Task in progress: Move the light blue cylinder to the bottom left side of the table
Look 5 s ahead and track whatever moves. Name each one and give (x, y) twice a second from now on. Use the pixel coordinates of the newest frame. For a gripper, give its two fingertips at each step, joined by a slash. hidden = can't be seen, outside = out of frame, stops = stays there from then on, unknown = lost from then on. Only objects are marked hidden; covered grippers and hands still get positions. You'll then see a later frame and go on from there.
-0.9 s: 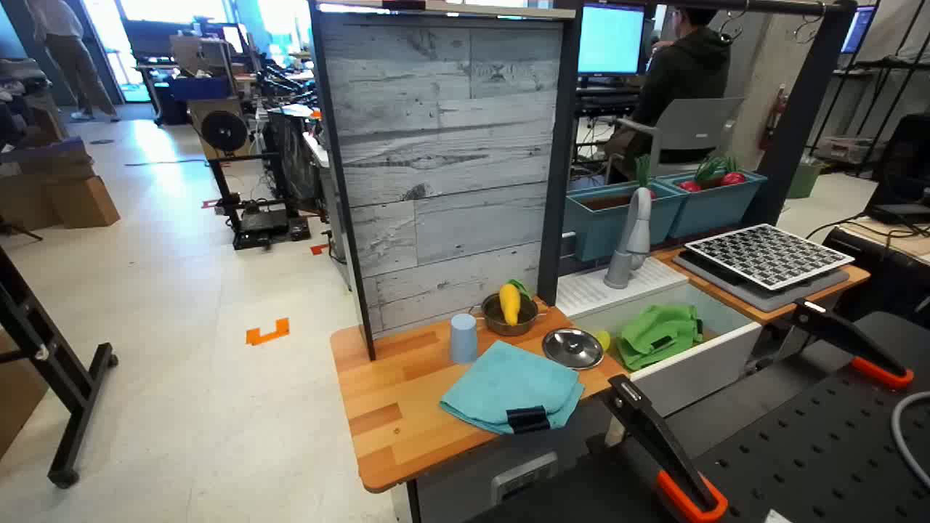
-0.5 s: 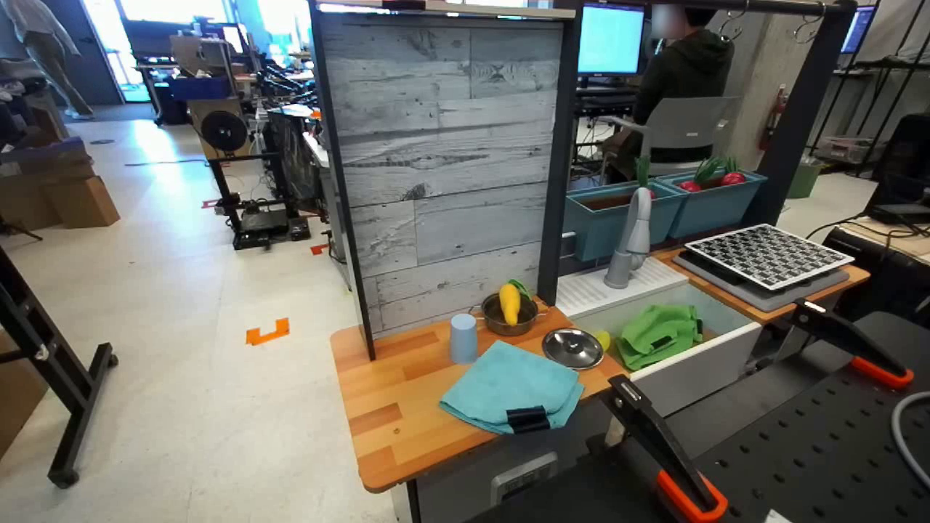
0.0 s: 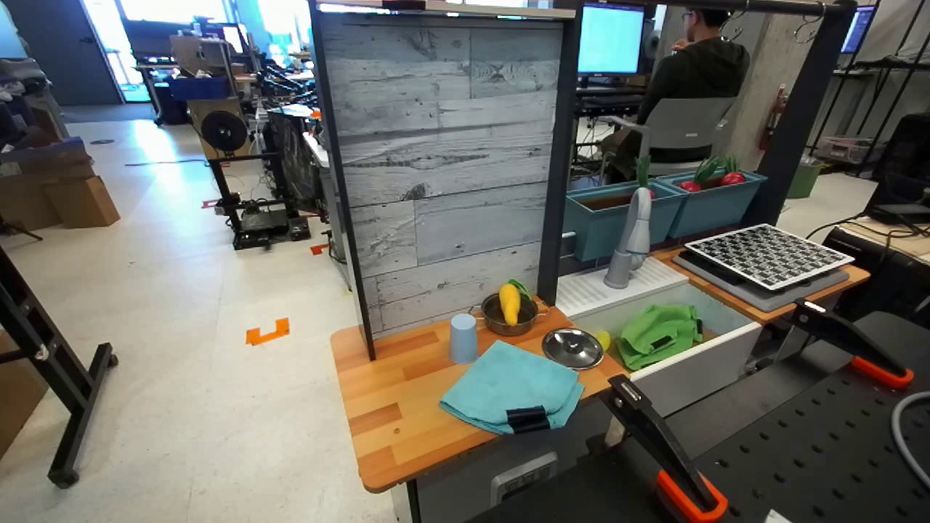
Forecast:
gripper: outside outside outside (853, 2)/(726, 36) (650, 134)/(550, 143) (552, 228)/(473, 224) (514, 293)/(446, 289) (512, 320)/(451, 318) (510, 331)/(453, 328) (489, 331)/(448, 328) (479, 328)/(453, 327)

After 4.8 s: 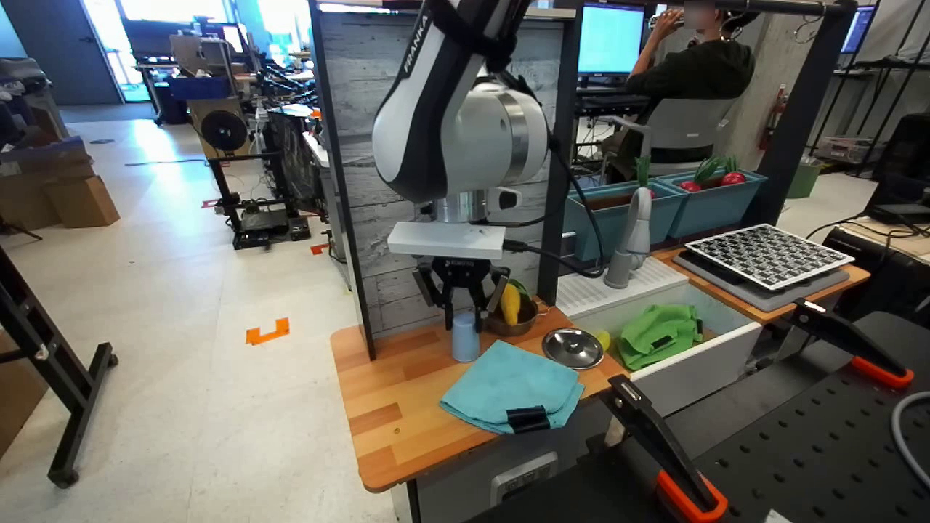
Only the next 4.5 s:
light blue cylinder: (465, 337) (441, 330) (417, 323) (392, 328) (369, 365) (381, 392) (400, 407) (414, 414) stops
gripper: (479, 329)/(454, 327) (473, 326)/(447, 326) (436, 312)/(408, 315) (407, 317)/(377, 324) (379, 350)/(346, 363) (397, 377)/(365, 392) (421, 391)/(389, 406) (431, 395)/(399, 411) (436, 388)/(405, 402) (445, 377)/(389, 402)

